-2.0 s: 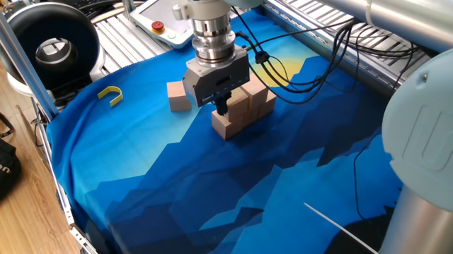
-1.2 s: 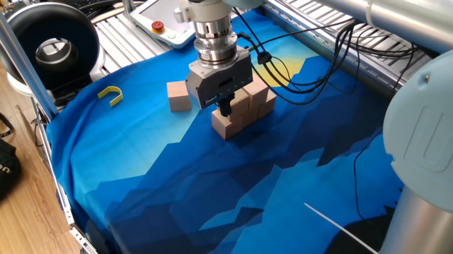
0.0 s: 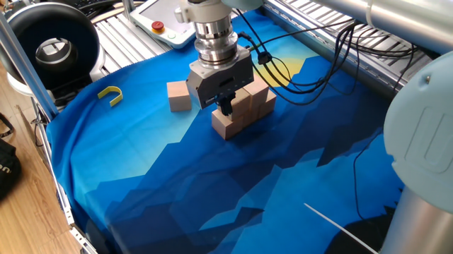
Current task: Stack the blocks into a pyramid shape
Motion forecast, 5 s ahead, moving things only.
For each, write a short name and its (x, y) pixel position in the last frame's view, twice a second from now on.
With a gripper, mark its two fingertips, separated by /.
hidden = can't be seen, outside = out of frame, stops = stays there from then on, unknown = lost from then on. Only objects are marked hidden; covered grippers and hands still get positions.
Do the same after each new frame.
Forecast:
gripper: (227, 112)/(229, 111) (219, 108)/(221, 107) (217, 104)/(219, 103) (219, 103)/(221, 102) (219, 102)/(222, 101) (217, 103)/(219, 102) (215, 101)/(217, 100) (201, 85)/(203, 84) (205, 76)/(207, 75) (219, 80)/(221, 79) (224, 82)/(226, 81)

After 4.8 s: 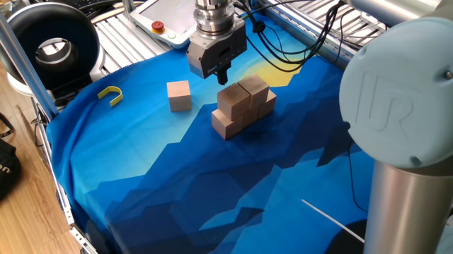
gripper: (223, 81)/(225, 80) (225, 83)/(226, 81) (225, 84)/(227, 82) (226, 85)/(228, 83) (226, 85)/(228, 84) (227, 86)/(229, 84) (226, 86)/(228, 84) (225, 86)/(227, 85) (221, 87)/(223, 86) (218, 84)/(220, 83) (203, 74)/(205, 72)

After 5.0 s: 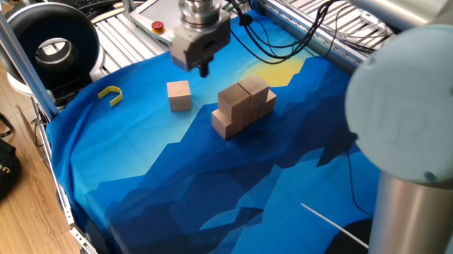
gripper: (202, 73)/(204, 71) (186, 66)/(188, 65) (199, 64)/(201, 63) (205, 63)/(208, 62) (206, 65)/(209, 64) (197, 64)/(199, 63) (156, 62)/(172, 59) (140, 68)/(182, 65) (152, 70)/(192, 68) (161, 77)/(193, 76) (167, 75)/(190, 74)

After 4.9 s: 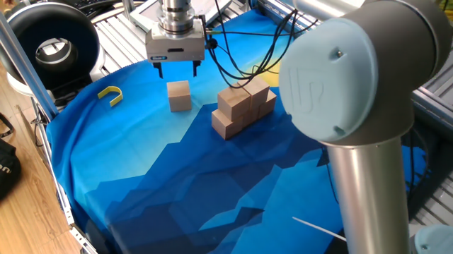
gripper: (166, 75)/(190, 74) (168, 77)/(192, 77) (164, 78)/(188, 78) (166, 80)/(190, 79) (167, 81)/(191, 80) (165, 84)/(189, 84) (165, 87)/(189, 86) (164, 91)/(188, 90) (170, 90)/(184, 90) (177, 90)/(180, 90) (179, 90)/(182, 90)

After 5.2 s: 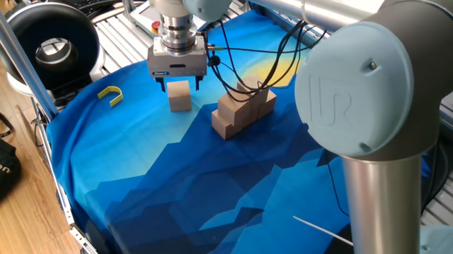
gripper: (179, 89)/(182, 89) (177, 79)/(180, 79) (181, 67)/(183, 67) (191, 57)/(193, 56) (190, 56)/(193, 55) (185, 59)/(188, 58) (185, 59)/(187, 57) (185, 59)/(187, 57) (178, 59)/(180, 58) (180, 60)/(182, 59) (192, 65)/(195, 64)

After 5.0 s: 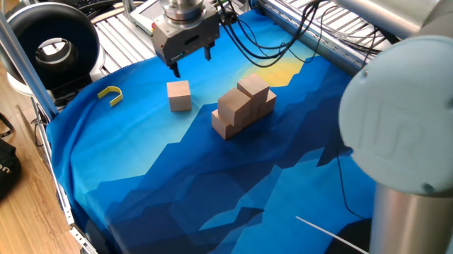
gripper: (192, 65)/(194, 64) (165, 76)/(198, 54) (178, 68)/(195, 57) (181, 65)/(184, 64) (178, 67)/(180, 65) (180, 66)/(182, 65) (182, 68)/(185, 67) (189, 82)/(192, 81) (195, 101)/(197, 100) (212, 108)/(214, 107) (218, 108)/(220, 106)

